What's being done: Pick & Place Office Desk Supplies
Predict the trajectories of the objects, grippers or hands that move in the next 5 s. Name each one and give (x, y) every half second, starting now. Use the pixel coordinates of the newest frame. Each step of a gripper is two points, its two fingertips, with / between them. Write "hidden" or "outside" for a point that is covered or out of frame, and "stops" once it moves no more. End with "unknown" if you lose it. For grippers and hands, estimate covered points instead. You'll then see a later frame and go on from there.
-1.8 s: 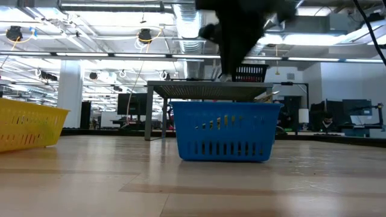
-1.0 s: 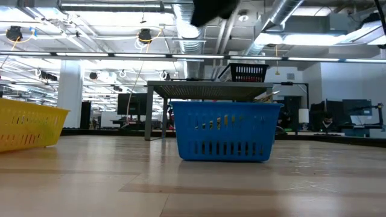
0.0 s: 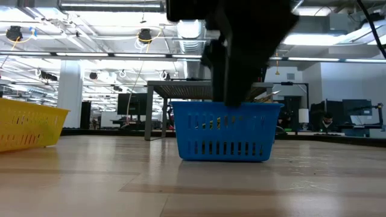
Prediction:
blue plastic basket: (225, 130) (226, 130) (228, 130) (225, 104) (220, 63) (212, 40) (198, 46) (199, 57) (201, 64) stops
robot's right gripper: (231, 96)/(219, 107) (239, 136)/(227, 139) (238, 149)/(237, 149) (252, 121)/(252, 121) (244, 57)/(244, 57) (219, 29)/(219, 29) (200, 44)/(200, 44) (198, 58)/(198, 58) (202, 68)/(202, 68) stops

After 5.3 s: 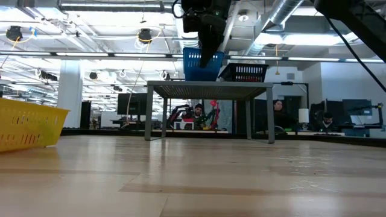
blue plastic basket: (203, 65) (201, 69) (199, 72) (200, 72) (202, 72) (207, 71) stops
robot's right gripper: (202, 67)/(202, 67) (201, 75)/(201, 75) (200, 81)/(200, 81) (202, 81)/(202, 81) (203, 82)/(203, 82) (209, 78)/(209, 78) (207, 77)/(207, 77) (209, 76)/(209, 78) (209, 71)/(209, 74) (207, 39)/(208, 43) outside

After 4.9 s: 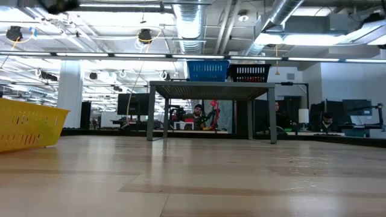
yellow plastic basket: (27, 124) (27, 124) (27, 124) (27, 124) (25, 124) (20, 121) (22, 107) (69, 68) (123, 64) (151, 68) (157, 68)
robot's left gripper: outside outside outside outside outside outside outside (79, 69)/(79, 69) (135, 68)/(135, 68) (155, 72)/(155, 72) (166, 68)/(166, 68)

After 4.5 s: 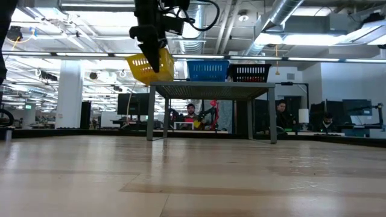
yellow plastic basket: (151, 68) (157, 68) (163, 69) (168, 70) stops
robot's left gripper: (155, 72)/(155, 72) (166, 68)/(166, 68) (169, 80)/(169, 80) (173, 79)/(173, 79) (175, 75)/(175, 75) (176, 75)/(176, 75) (178, 75)/(177, 74) (175, 56)/(175, 54) outside outside outside

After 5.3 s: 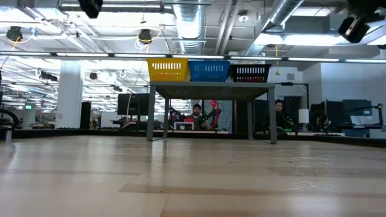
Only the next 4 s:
robot's left gripper: outside (111, 5)/outside (107, 33)/(97, 20) (106, 38)/(96, 25) stops
robot's right gripper: outside outside/(333, 2) (337, 15)/(331, 23) (337, 34)/(331, 42) (339, 55)/(334, 60) (340, 59)/(335, 65) stops

